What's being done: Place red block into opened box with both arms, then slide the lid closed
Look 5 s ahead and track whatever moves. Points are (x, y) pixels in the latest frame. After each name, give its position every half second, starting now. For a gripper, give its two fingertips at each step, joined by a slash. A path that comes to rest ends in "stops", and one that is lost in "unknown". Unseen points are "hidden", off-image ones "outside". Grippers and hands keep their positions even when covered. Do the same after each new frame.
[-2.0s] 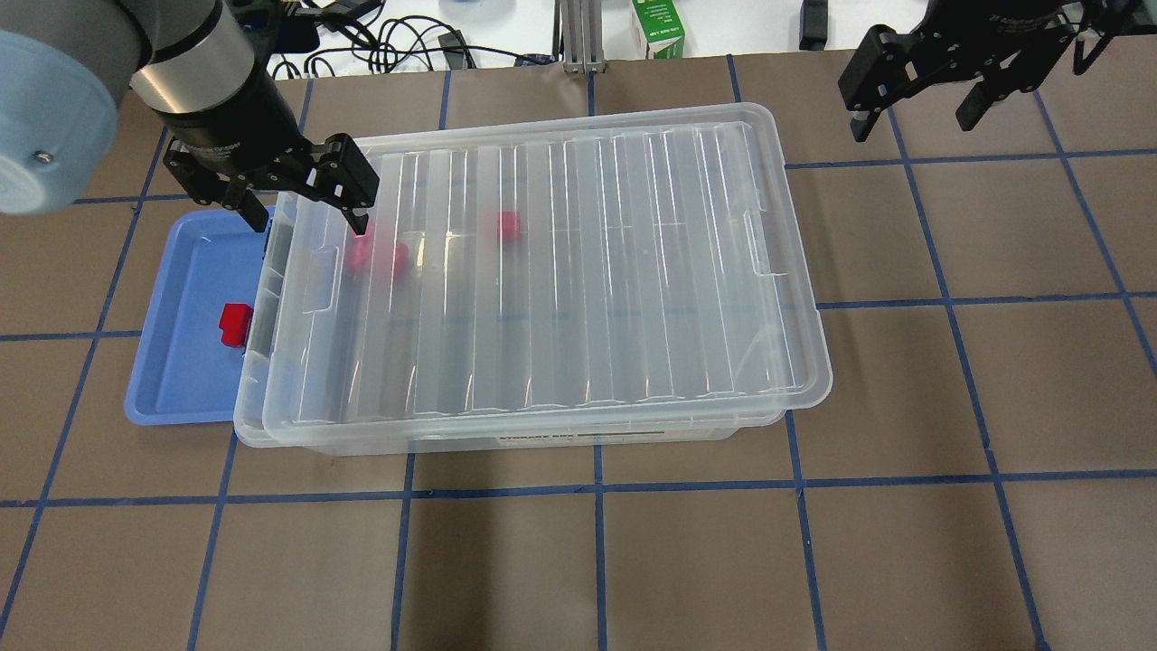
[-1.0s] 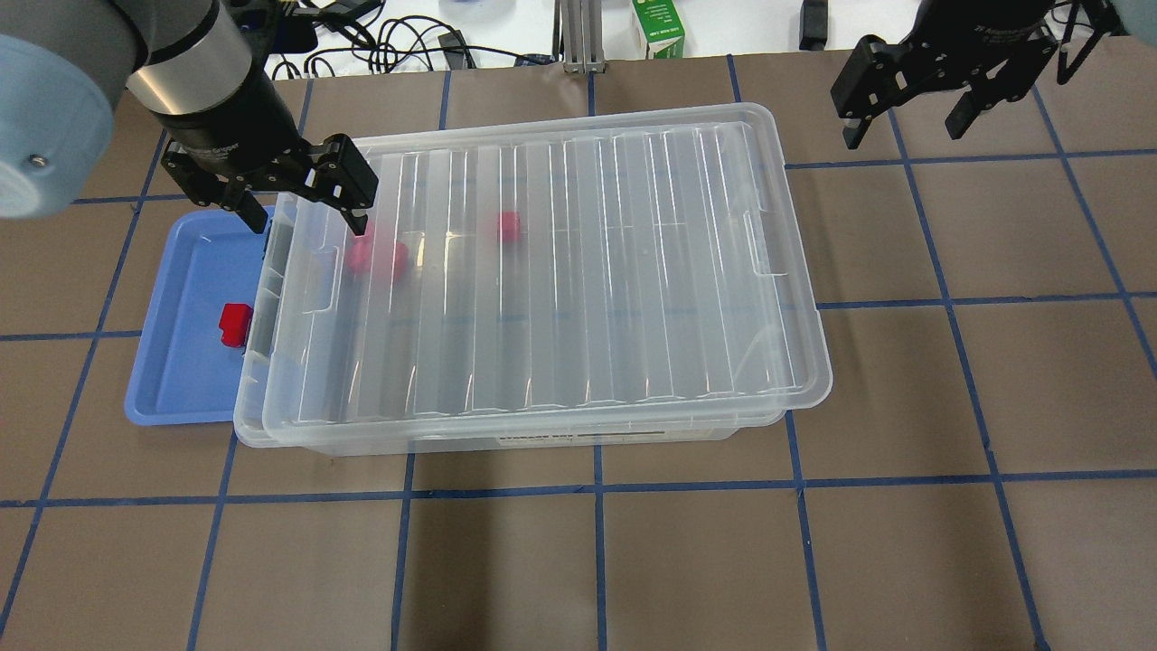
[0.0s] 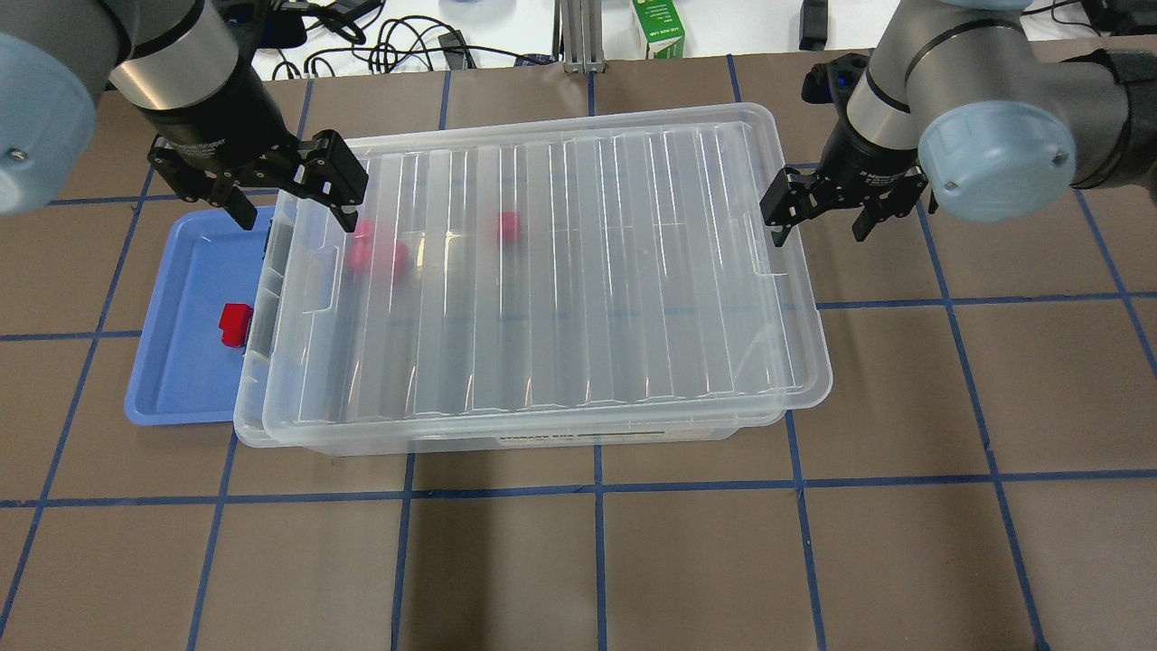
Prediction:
clear plastic lid: (541, 271) (584, 268) (627, 265) (675, 262) (696, 262) (716, 260) stops
red block: (235, 324) (235, 324) (235, 324) (235, 324) (235, 324) (235, 324) (235, 324) (229, 323) (203, 289) (202, 226) (289, 244)
robot's left gripper: (258, 223)/(349, 224) (244, 218)/(336, 218) (175, 230)/(266, 219) (119, 266)/(200, 247) (133, 266)/(198, 262) (173, 288)/(228, 285) (206, 324)/(256, 321) (227, 328)/(251, 327) (203, 294)/(224, 292) (195, 232)/(220, 230) (298, 247)/(325, 247)
robot's right gripper: (778, 237)/(852, 233) (792, 235)/(866, 227) (866, 228)/(945, 218) (917, 226)/(996, 215) (951, 231)/(1033, 219) (959, 211)/(1044, 201) (960, 162)/(1058, 156) (842, 164)/(941, 161) (798, 166)/(894, 165) stops

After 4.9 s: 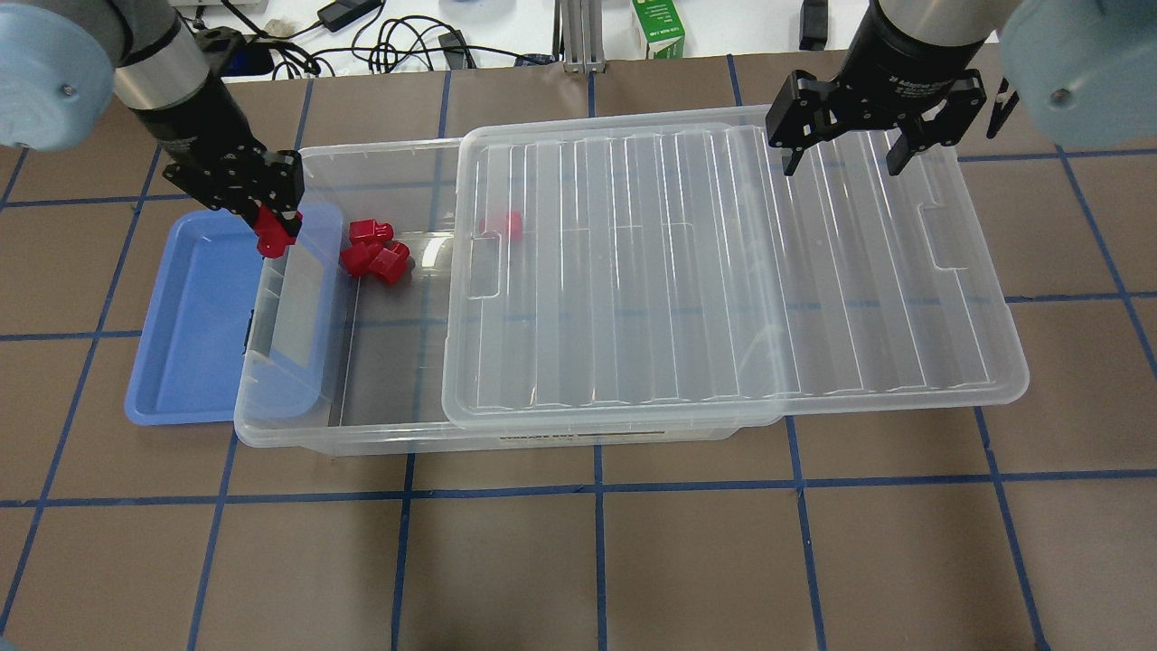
clear plastic lid: (716, 260) (716, 260) (716, 260) (716, 260) (716, 260) (716, 260) (710, 261) (660, 264) (611, 267) (549, 271) (536, 271)
red block: (273, 231) (347, 291) (369, 326) (379, 346) (390, 349) stops
robot's left gripper: (278, 238)/(305, 237) (347, 288)/(372, 288) (368, 328)/(392, 327) (376, 348)/(400, 347) (368, 336)/(404, 334) (318, 278)/(389, 273) (294, 226)/(377, 225) (267, 197)/(358, 198) stops
robot's right gripper: (792, 165)/(887, 165) (799, 161)/(895, 162) (812, 158)/(908, 159) (860, 144)/(956, 145) (1029, 138)/(1125, 132) (1041, 191)/(1125, 185) (1003, 237)/(1079, 234) (968, 243)/(1043, 241) (881, 232)/(956, 231) (815, 231)/(890, 225) (801, 224)/(876, 217)

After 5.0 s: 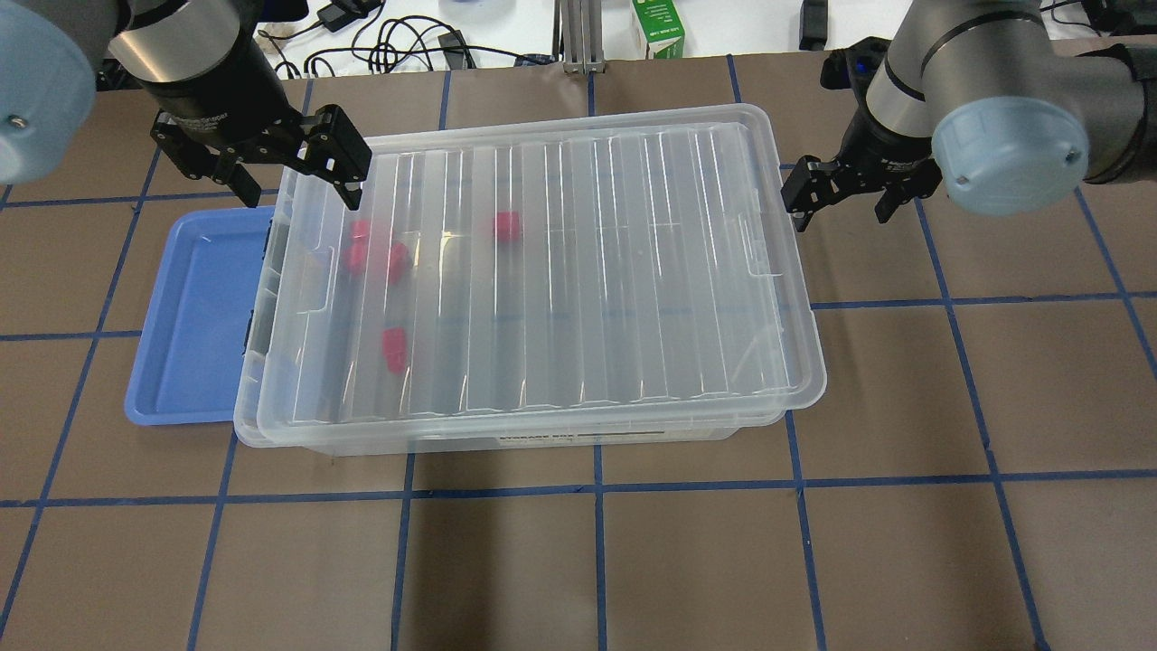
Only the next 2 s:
robot's right gripper: (802, 222)/(877, 214) (802, 163)/(891, 156) (784, 143)/(882, 136) (777, 153)/(873, 146) (775, 154)/(871, 148)

